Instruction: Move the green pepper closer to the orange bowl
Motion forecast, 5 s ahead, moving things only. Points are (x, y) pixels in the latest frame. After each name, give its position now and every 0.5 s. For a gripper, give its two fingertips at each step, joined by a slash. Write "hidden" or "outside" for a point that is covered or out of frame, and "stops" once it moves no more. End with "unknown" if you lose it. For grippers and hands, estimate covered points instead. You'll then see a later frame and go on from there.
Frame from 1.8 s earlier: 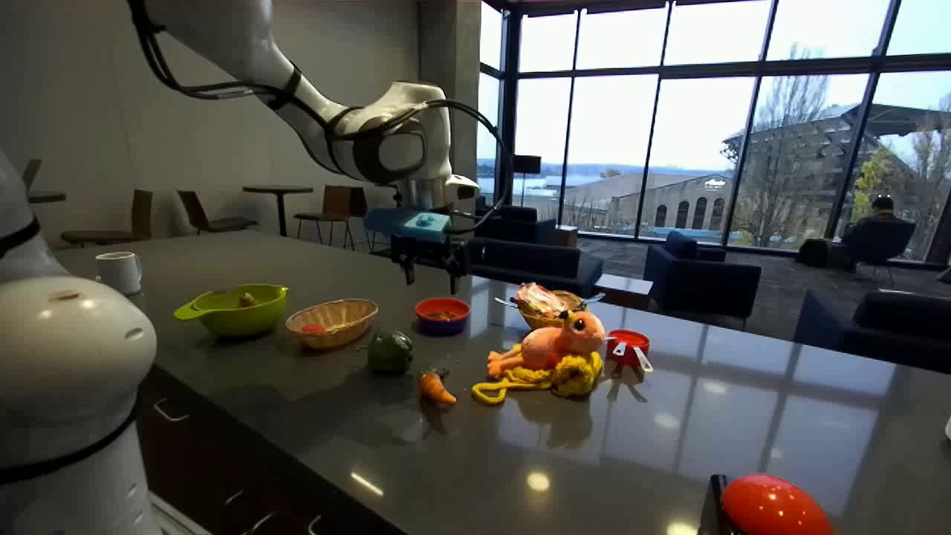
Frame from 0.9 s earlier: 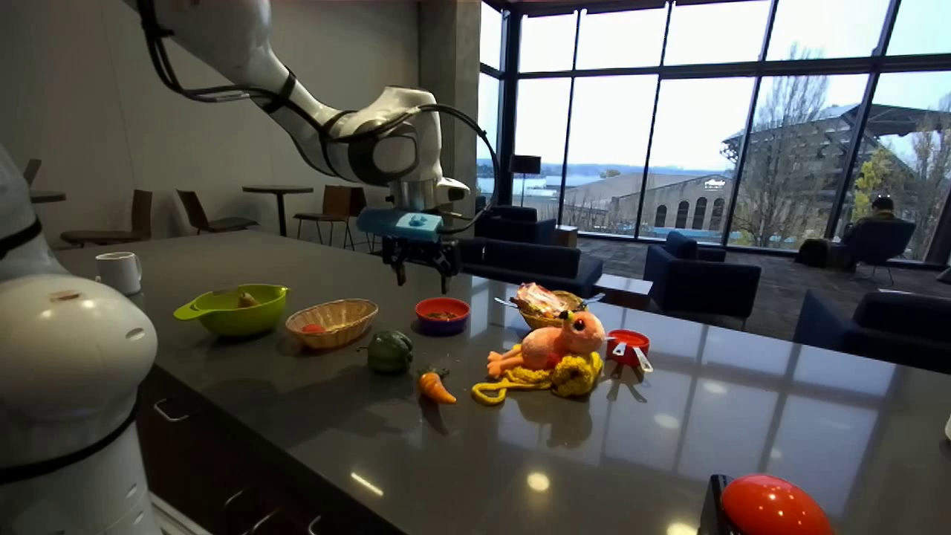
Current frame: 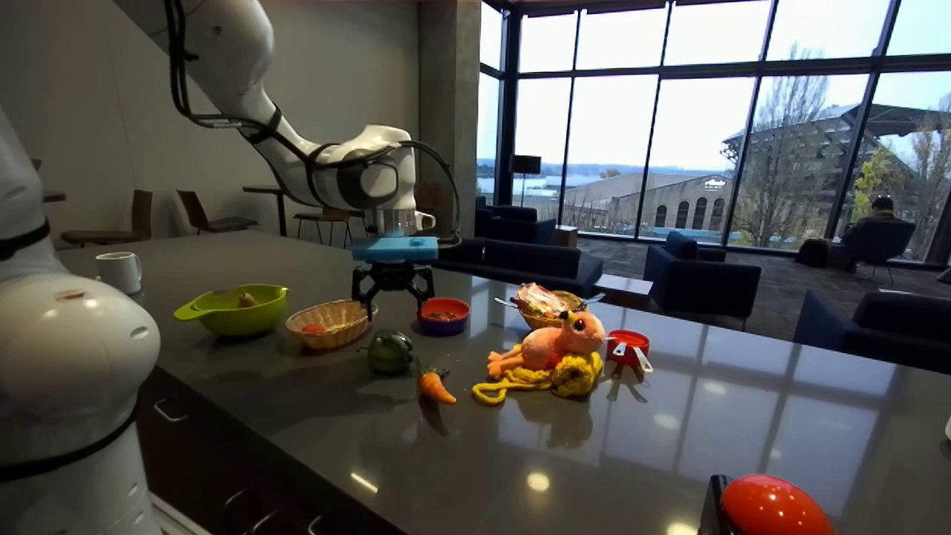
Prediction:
gripper: (418, 319)/(373, 321) (412, 314)/(370, 325) (397, 308)/(364, 323) (368, 308)/(342, 323) (360, 315)/(342, 331) (361, 321)/(348, 338) (361, 336)/(351, 352) (367, 347)/(359, 361) (365, 357)/(362, 362) (366, 356)/(365, 359) (377, 341)/(375, 344)

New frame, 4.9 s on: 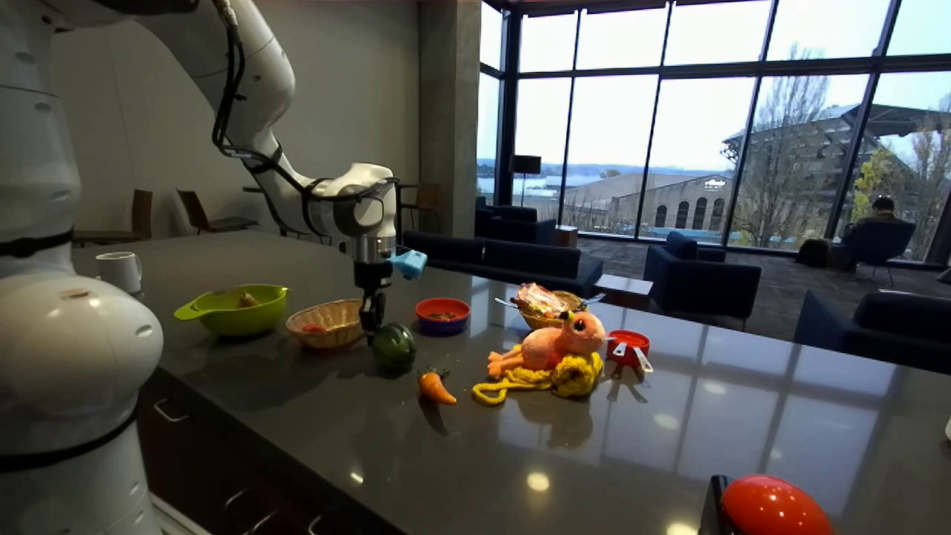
green bell pepper: (392, 346) (397, 318) (409, 297) (425, 287) (444, 282) (468, 265) (494, 280) (492, 296) (475, 302) (479, 307) (489, 316)
gripper: (375, 344)/(374, 347) (384, 315)/(382, 318) (397, 284)/(393, 287) (421, 272)/(416, 275) (448, 269)/(442, 271) (475, 247)/(470, 250) (522, 249)/(517, 252) (500, 281)/(495, 283) (483, 283)/(478, 285) (487, 293)/(482, 295) (497, 312)/(492, 314)

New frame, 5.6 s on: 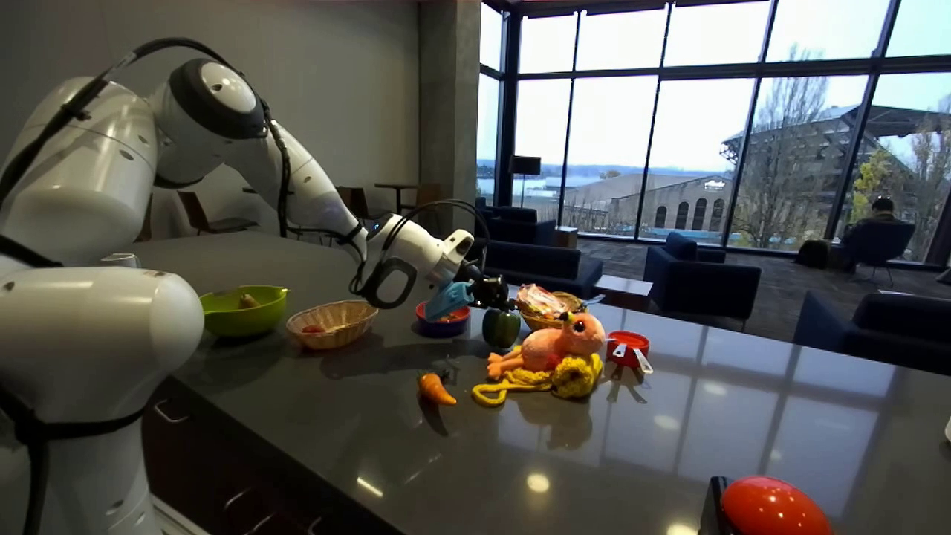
green bell pepper: (501, 327) (498, 325) (493, 322) (486, 317) (479, 326) (480, 324) (485, 325) (486, 327) (489, 324) stops
gripper: (511, 306)/(507, 309) (509, 306)/(503, 308) (512, 297)/(494, 306) (509, 288)/(486, 301) (503, 297)/(480, 309) (505, 297)/(482, 307) (507, 300)/(487, 307) (504, 306)/(488, 309) (496, 306)/(494, 306) (501, 297)/(493, 298) (485, 290)/(483, 291)

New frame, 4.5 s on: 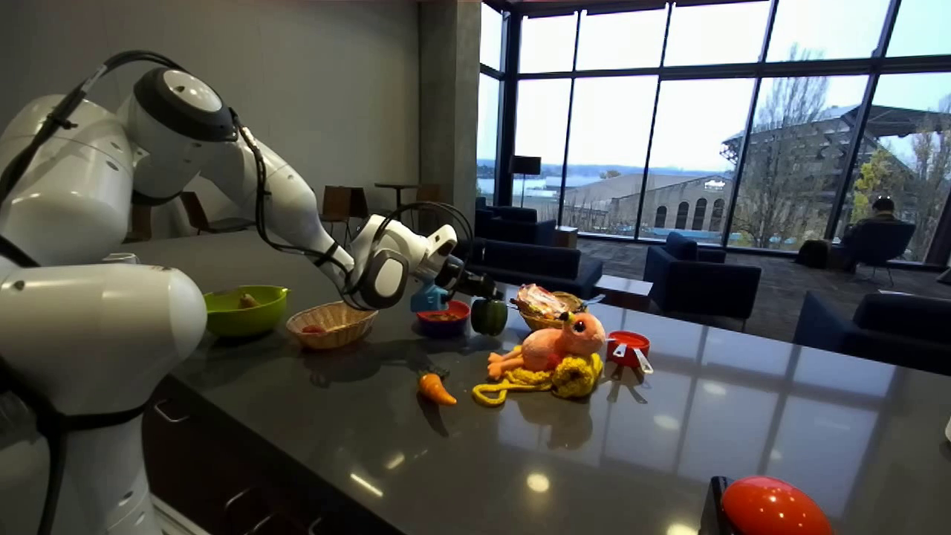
green bell pepper: (489, 317) (487, 319) (485, 322) (479, 325) (468, 326) (460, 312) (458, 313) (459, 323) (460, 330) (454, 325) (454, 336)
gripper: (500, 296)/(493, 297) (483, 290)/(482, 290) (489, 292)/(487, 292) (494, 309)/(490, 309) (484, 308)/(469, 306) (483, 301)/(461, 297) (484, 296)/(460, 291) (486, 309)/(459, 301) (490, 319)/(463, 314) (476, 304)/(449, 301) (489, 320)/(458, 318)

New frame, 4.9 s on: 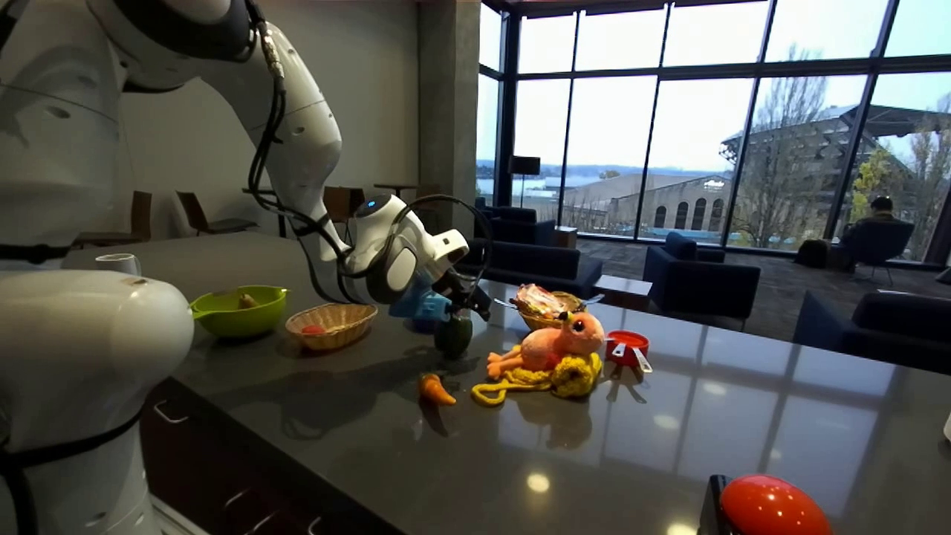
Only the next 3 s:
gripper: (485, 316)/(454, 314) (489, 327)/(458, 326) (487, 312)/(472, 312) (483, 303)/(482, 303) (476, 314)/(460, 314) (470, 318)/(438, 317) (446, 313)/(411, 312)

